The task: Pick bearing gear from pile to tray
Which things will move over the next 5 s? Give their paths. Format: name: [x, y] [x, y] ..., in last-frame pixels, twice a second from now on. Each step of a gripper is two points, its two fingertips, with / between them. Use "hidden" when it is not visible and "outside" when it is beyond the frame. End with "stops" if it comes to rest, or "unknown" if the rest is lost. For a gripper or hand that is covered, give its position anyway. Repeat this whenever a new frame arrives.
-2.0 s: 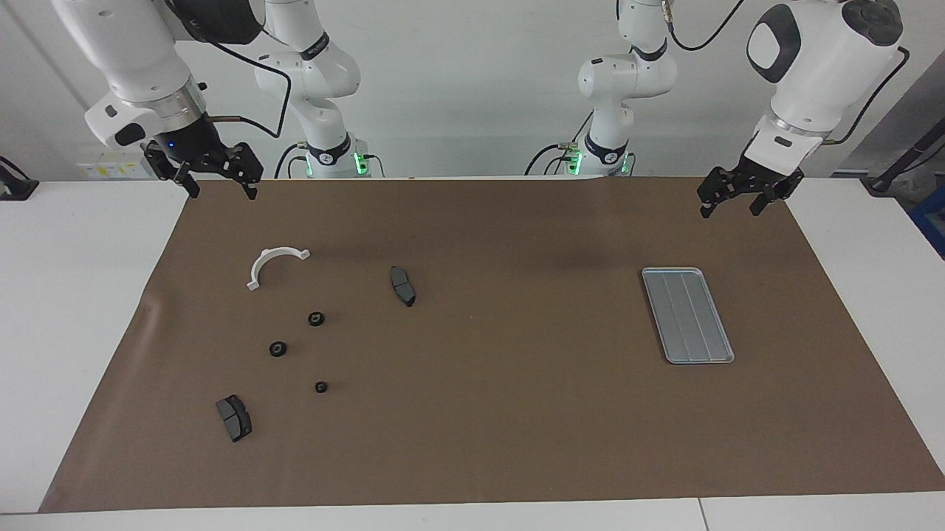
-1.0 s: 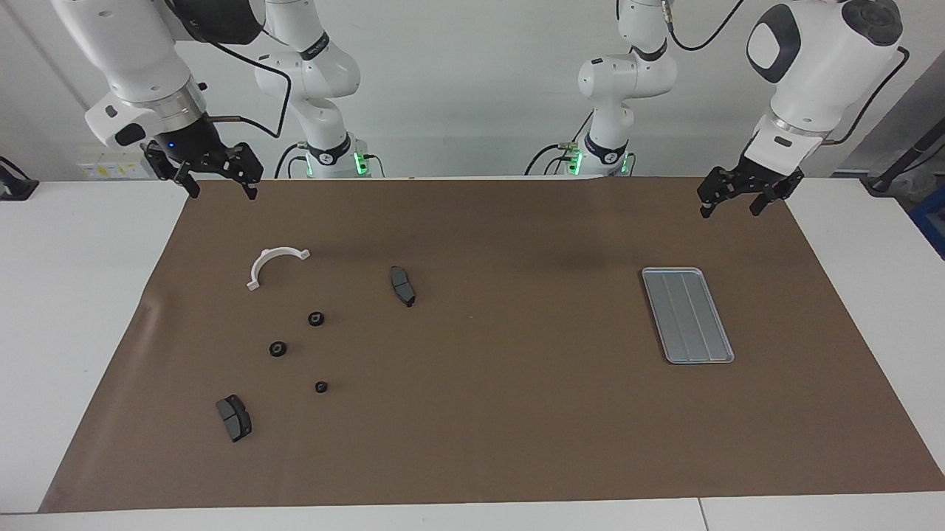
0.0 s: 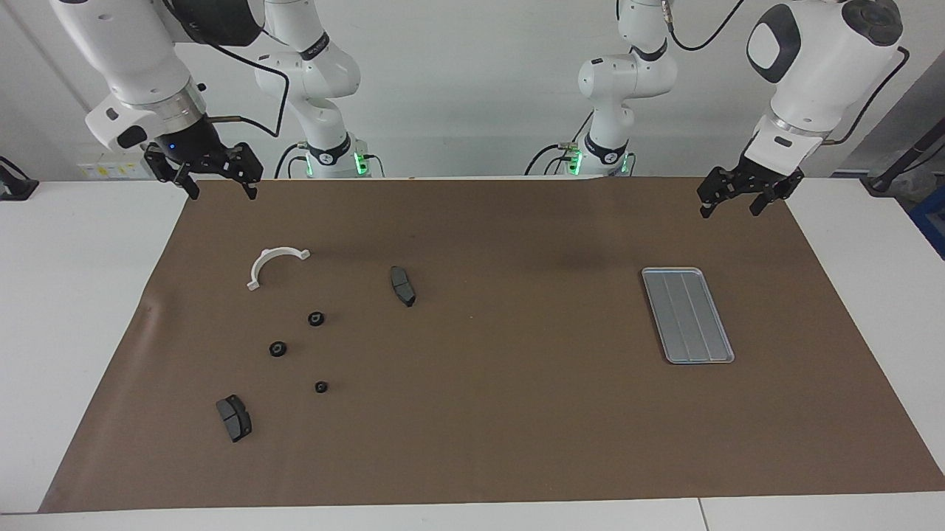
black bearing gear: [278, 350] [278, 350] [278, 350] [278, 350] [278, 350] [278, 350] [278, 350] [278, 349] [274, 340] [321, 312] [444, 301]
robot's right gripper: [196, 194]/[250, 194] [186, 197]/[240, 198] [205, 279]/[255, 279] [233, 335]/[279, 332] [254, 346]/[297, 342] [255, 349]/[295, 345] [262, 350]/[289, 348] [269, 351]/[285, 349] [264, 344]/[281, 343] [337, 309]/[354, 309] [447, 302]/[463, 303]

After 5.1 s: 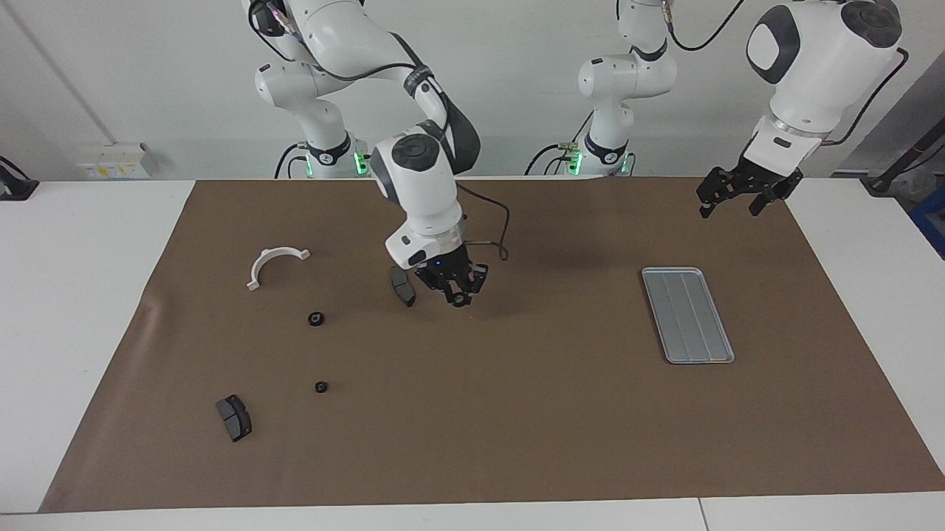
black bearing gear: [459, 299] [503, 294] [501, 299] [501, 299] [501, 299] [501, 299] hidden hidden [501, 299] stops
robot's left gripper: [709, 212]/[755, 209] [709, 212]/[755, 209] [712, 212]/[758, 208] [675, 222]/[720, 219] [572, 258]/[617, 254] [519, 298]/[563, 293] [492, 317]/[532, 310] [485, 308]/[521, 299] [490, 304]/[516, 297] [492, 305]/[513, 299] [496, 304]/[509, 301]
robot's right gripper: [458, 299]/[474, 301] [497, 295]/[512, 296] [483, 294]/[517, 298] [386, 288]/[430, 292] [302, 316]/[346, 307] [295, 325]/[335, 309] [295, 321]/[328, 307] [300, 322]/[325, 311] stops

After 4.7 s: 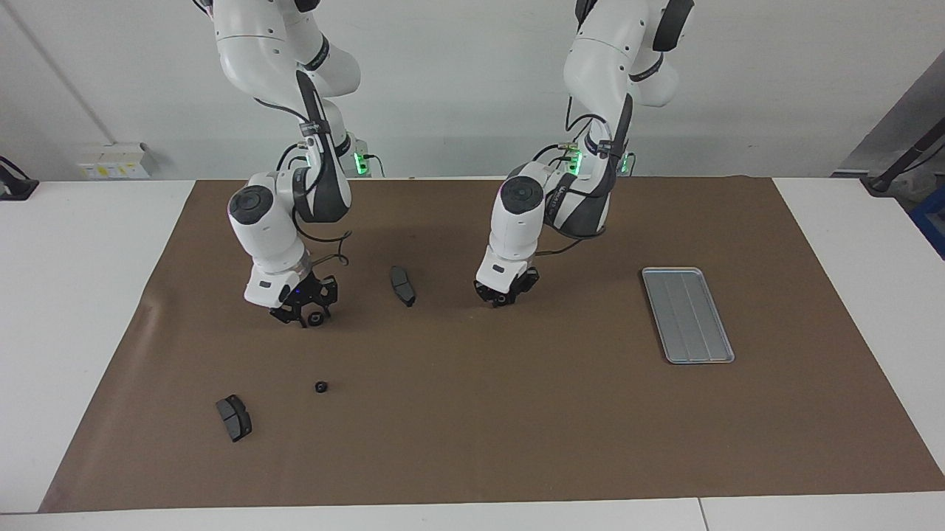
black bearing gear: [501, 299] [503, 301] [515, 305] [585, 317] [667, 314] [697, 311] [688, 314] stops
black bearing gear: [316, 319] [316, 319] [317, 318] [325, 316] [372, 309] [445, 306] [481, 309] [496, 310] stops
robot's left gripper: [494, 304]/[511, 300] [496, 304]/[509, 301] [510, 312]/[523, 308] [618, 319]/[632, 316] [698, 313]/[713, 313] [687, 311]/[701, 310] [678, 309]/[713, 309] [626, 316]/[664, 314] [534, 315]/[571, 312] [496, 318]/[531, 316] [485, 313]/[518, 312]
robot's right gripper: [304, 325]/[326, 316] [304, 325]/[326, 315] [308, 324]/[322, 318] [324, 318]/[340, 315] [406, 306]/[422, 306] [480, 307]/[495, 308] [482, 309]/[510, 310] [403, 325]/[445, 329] [319, 357]/[364, 354] [301, 390]/[346, 383] [298, 384]/[338, 378]

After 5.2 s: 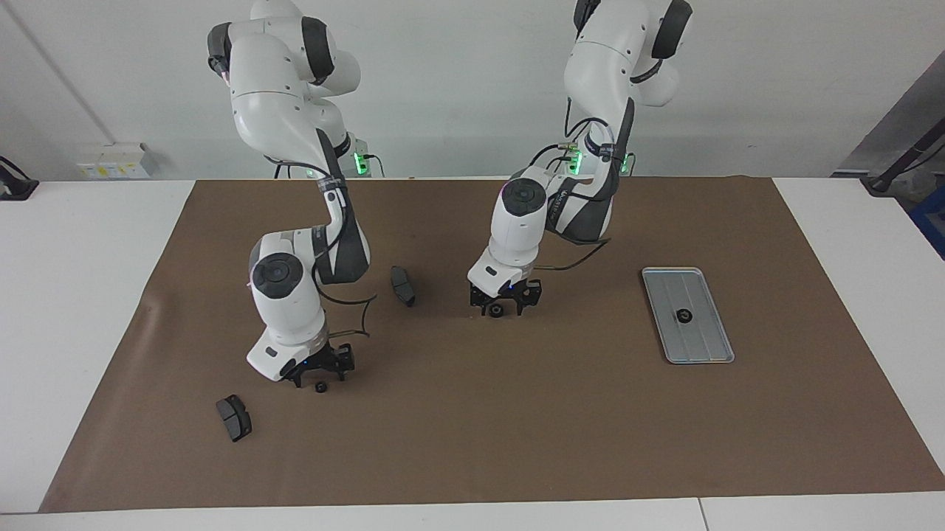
black bearing gear: [496, 310] [496, 310] [496, 310] [496, 310] [499, 313] [500, 313] [592, 321] [646, 325] [682, 293] stops
small black bearing gear: [320, 386] [320, 386] [320, 386] [320, 386] [320, 386] [320, 386] [324, 382] [328, 378] [422, 328] [503, 305] [499, 308]
robot's left gripper: [483, 313]/[516, 312] [484, 315]/[515, 315] [486, 317]/[511, 317] [489, 318]/[508, 318] [493, 318]/[505, 318] [501, 320]/[513, 319] [582, 341]/[594, 338] [673, 319]/[686, 318] [684, 290]/[696, 291] [685, 286]/[705, 288] [672, 291]/[701, 294]
robot's right gripper: [299, 384]/[332, 380] [306, 385]/[331, 382] [307, 389]/[330, 387] [309, 392]/[331, 390] [309, 390]/[331, 387] [309, 389]/[328, 387] [313, 389]/[324, 388] [348, 358]/[360, 358] [455, 315]/[466, 316] [498, 308]/[508, 309] [492, 310]/[506, 312]

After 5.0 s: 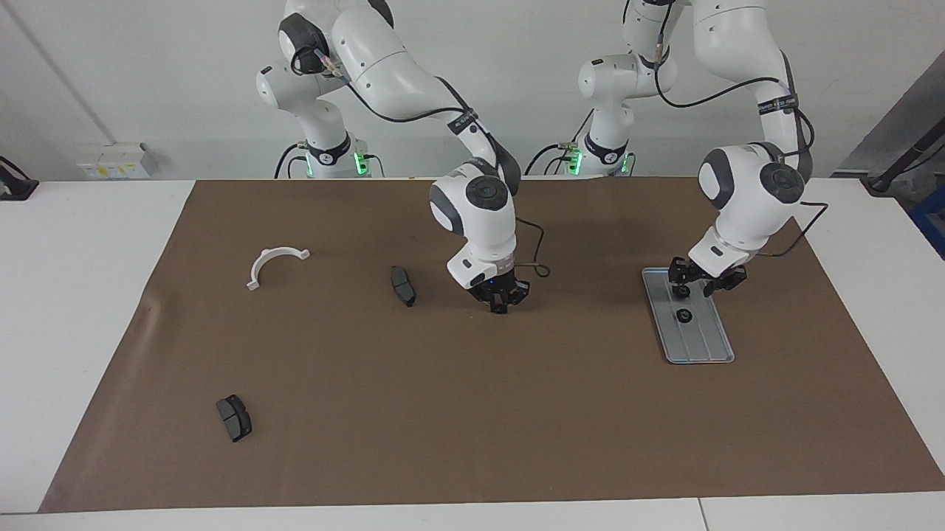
small black bearing gear: [499, 308] [499, 308] [499, 308] [499, 308] [499, 308] [499, 308] [499, 308] [500, 310] [513, 315] [536, 321] [606, 323]
robot's left gripper: [673, 291]/[702, 294] [618, 300]/[646, 299] [539, 303]/[565, 303] [499, 313]/[523, 313] [495, 312]/[517, 312] [491, 312]/[512, 312] [493, 313]/[511, 314] [496, 314]/[508, 314] [498, 314]/[508, 314] [565, 331]/[575, 330] [668, 321]/[679, 322]
robot's right gripper: [492, 310]/[506, 312] [441, 317]/[483, 323] [320, 323]/[366, 330] [232, 291]/[281, 298] [177, 228]/[230, 233] [163, 205]/[217, 209] [169, 199]/[222, 204] [183, 199]/[238, 202] stops

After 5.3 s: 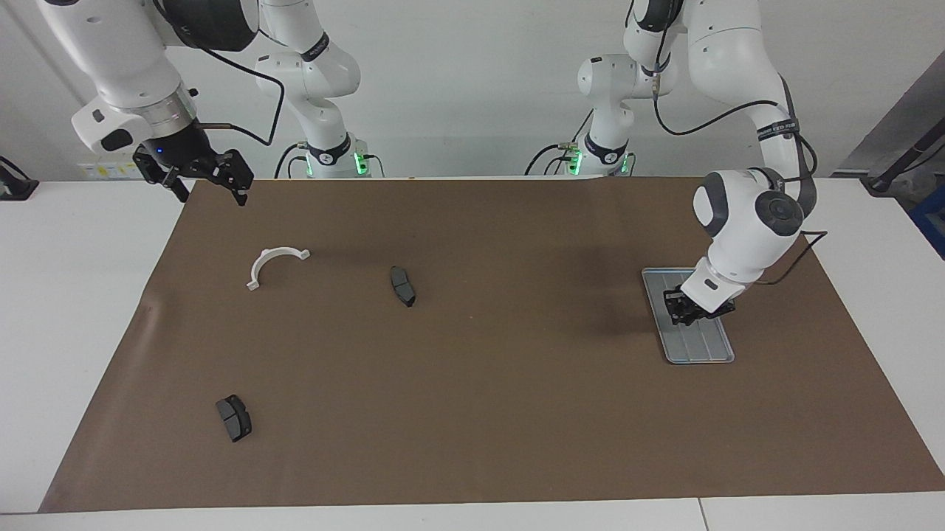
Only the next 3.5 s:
robot's left gripper: [686, 322]/[696, 323] [680, 325]/[701, 327] [683, 322]/[712, 324] [711, 252]/[749, 255] [722, 193]/[775, 197] [713, 199]/[764, 202] [710, 198]/[761, 202] [719, 209]/[769, 208]

